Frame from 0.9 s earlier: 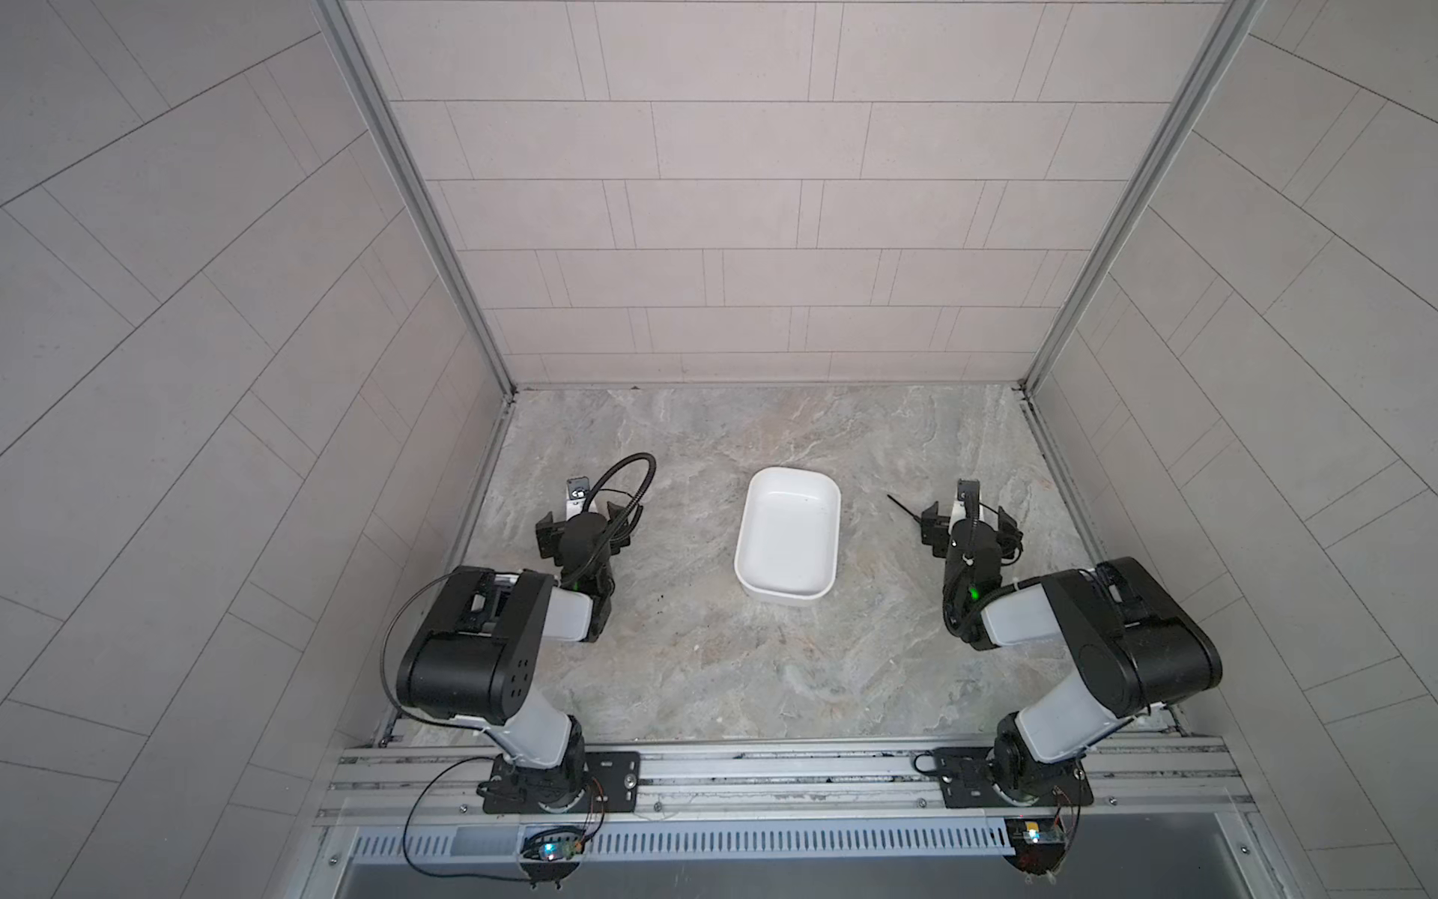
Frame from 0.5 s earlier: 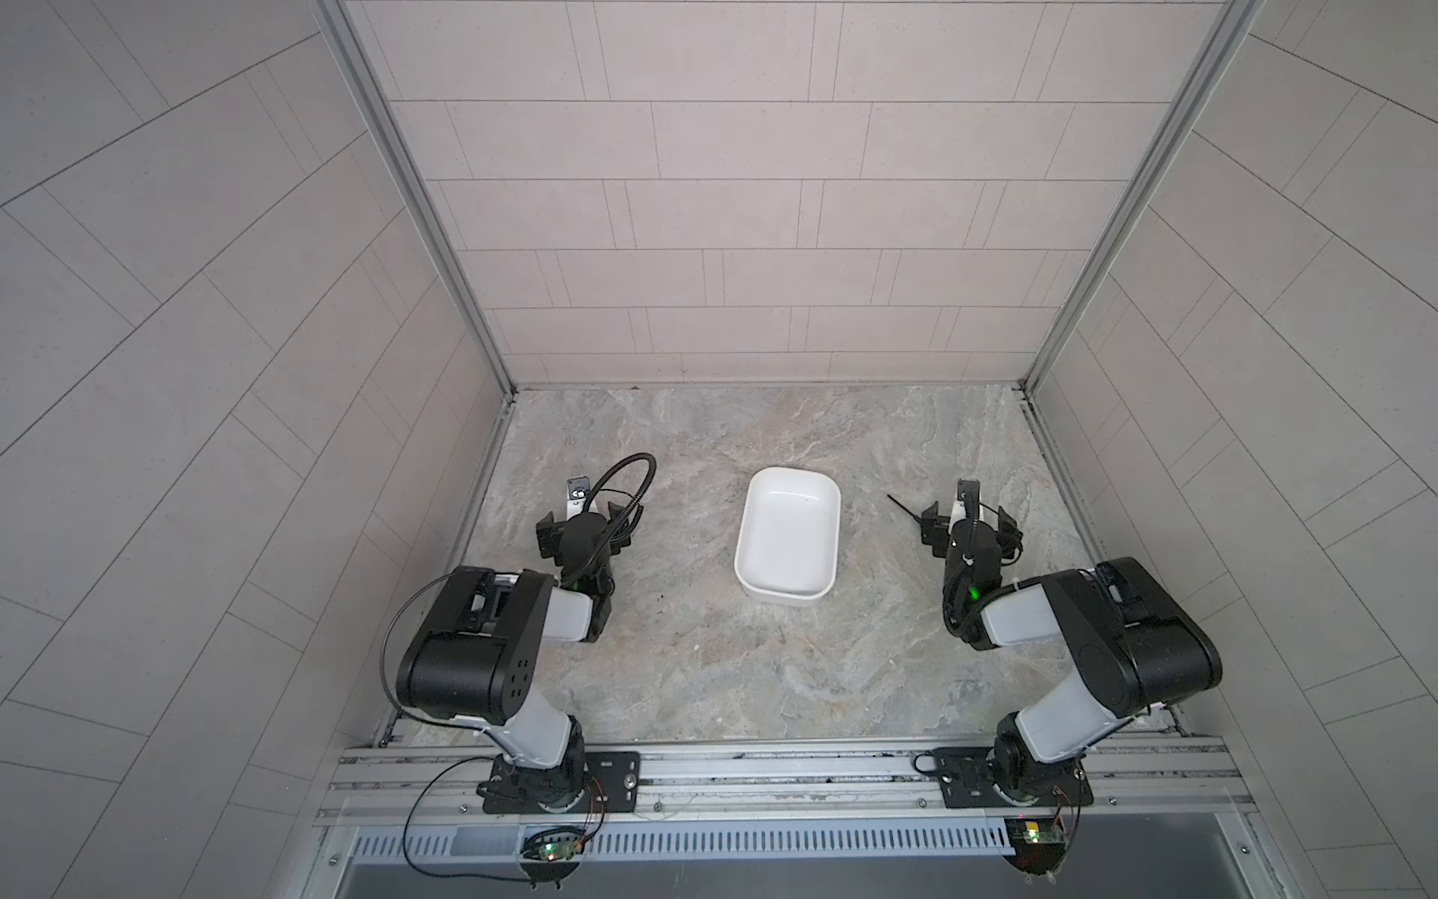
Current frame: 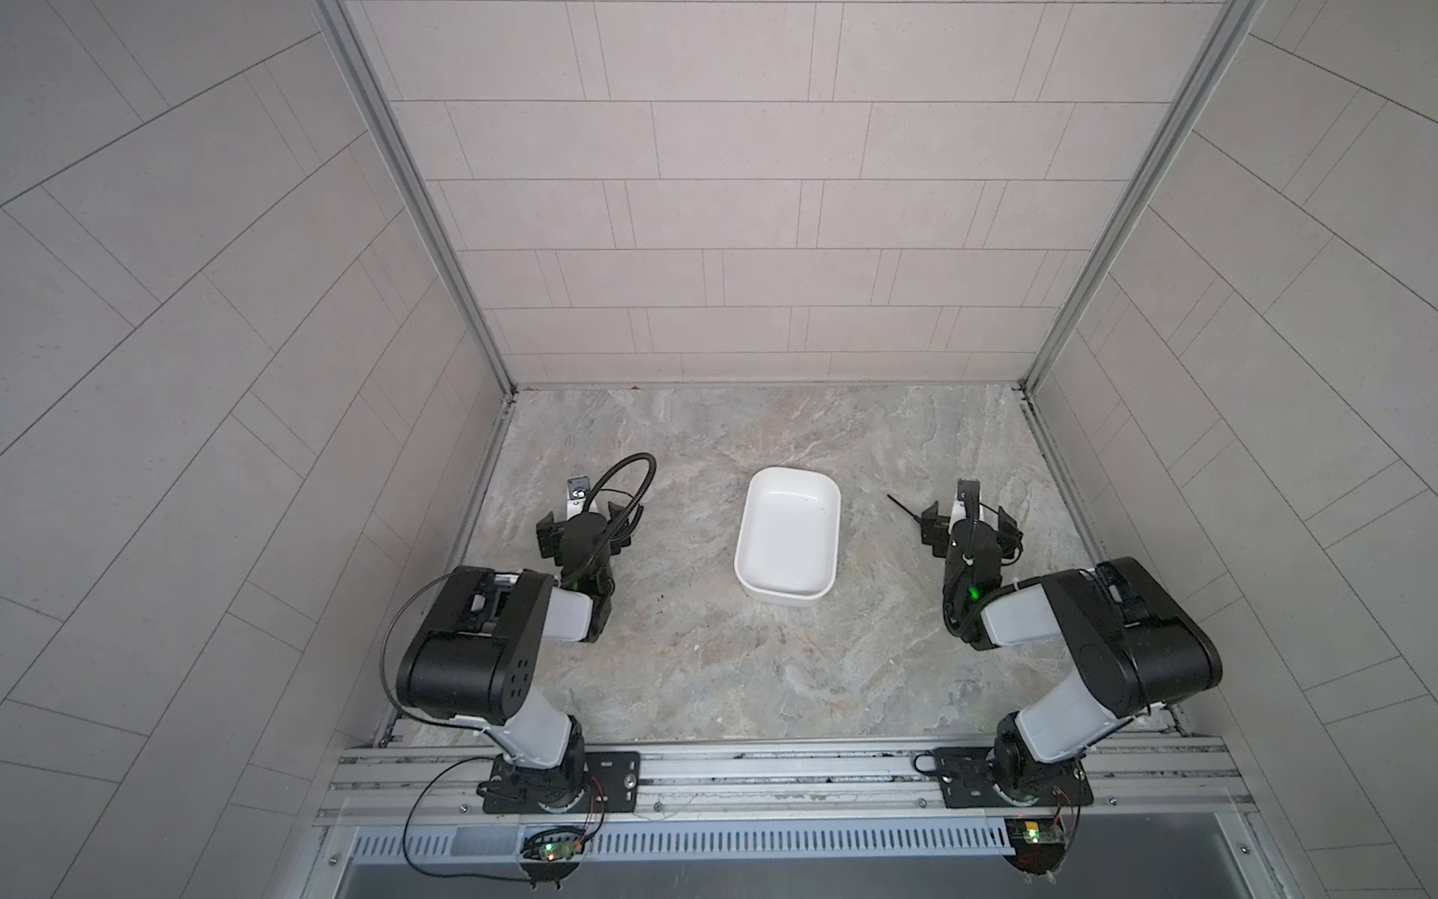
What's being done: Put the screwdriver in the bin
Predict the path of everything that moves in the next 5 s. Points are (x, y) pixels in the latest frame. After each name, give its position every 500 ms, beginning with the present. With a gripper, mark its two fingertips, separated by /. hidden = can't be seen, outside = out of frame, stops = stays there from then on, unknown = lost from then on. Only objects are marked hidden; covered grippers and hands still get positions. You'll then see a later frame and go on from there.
orange-handled screwdriver: (926, 526) (926, 526) (926, 526) (926, 526) (926, 519) (926, 519) (926, 519) (874, 517) (823, 515) (771, 512) (762, 529)
left gripper: (548, 515)/(638, 506) (543, 508)/(633, 493) (535, 517)/(626, 494) (515, 584)/(611, 546) (519, 582)/(616, 544) (519, 582)/(616, 544) (519, 589)/(616, 555) stops
right gripper: (930, 506)/(1004, 510) (960, 476)/(1029, 495) (974, 465)/(1030, 486) (921, 530)/(930, 501) (912, 548)/(923, 515) (921, 546)/(928, 517) (923, 544)/(928, 515) (873, 551)/(875, 522) (822, 557)/(822, 530) (771, 564)/(769, 537) (772, 557)/(775, 529)

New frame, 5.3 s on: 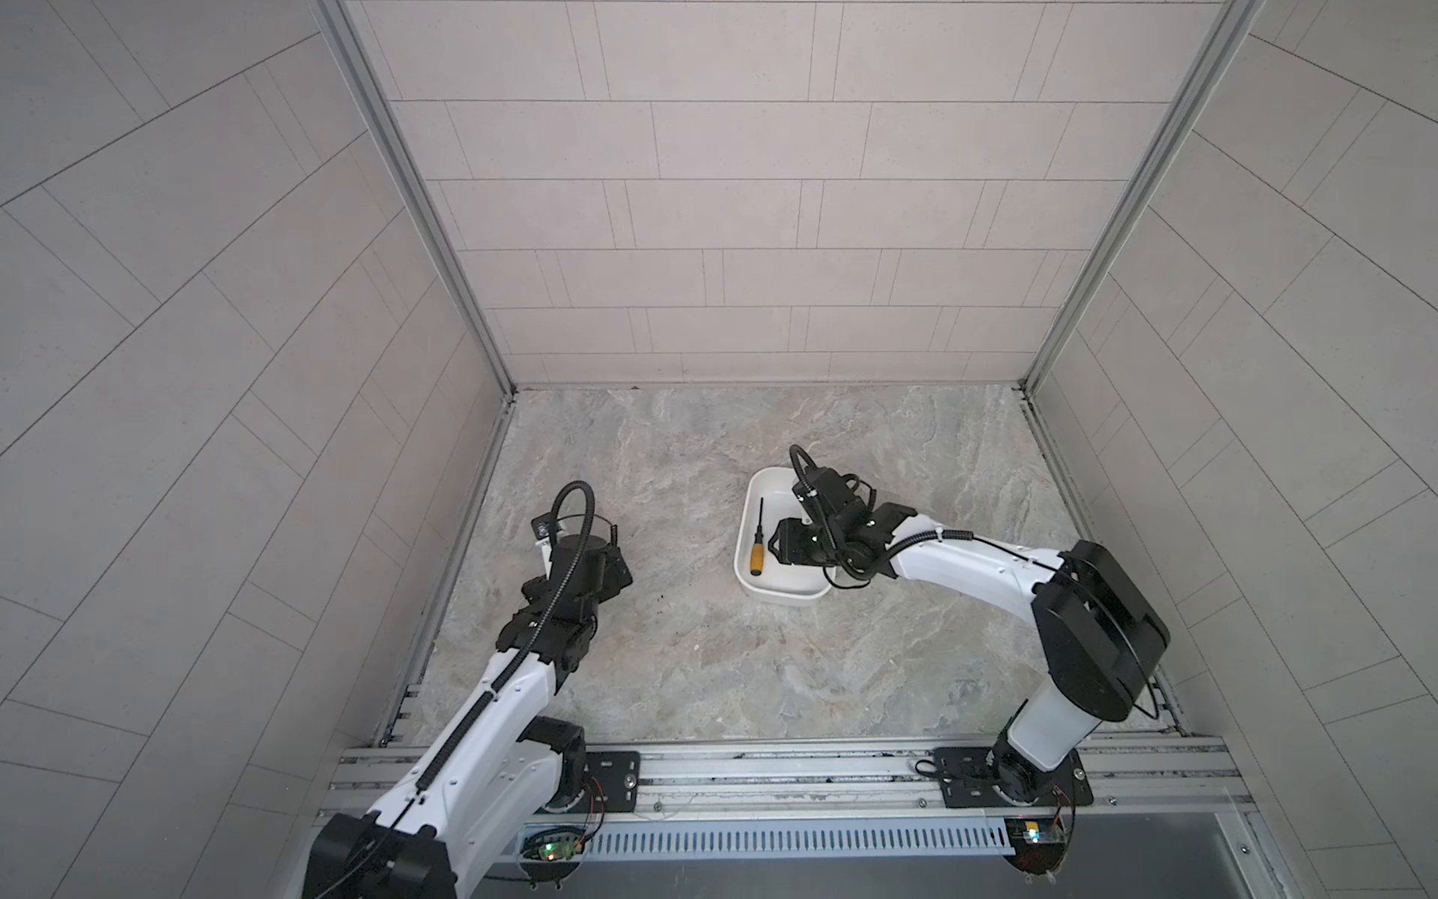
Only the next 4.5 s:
left gripper: (530, 584)/(622, 557) (530, 584)/(622, 557) (530, 584)/(622, 557) (530, 584)/(622, 557) (530, 584)/(622, 557) (532, 584)/(625, 557) (532, 582)/(625, 553) (544, 499)/(634, 463) (544, 501)/(639, 485) (548, 516)/(639, 505)
right gripper: (773, 553)/(780, 524) (843, 528)/(845, 494) (848, 508)/(850, 474) (863, 477)/(865, 443) (921, 535)/(1009, 532) (917, 524)/(991, 521) (923, 515)/(998, 515) stops

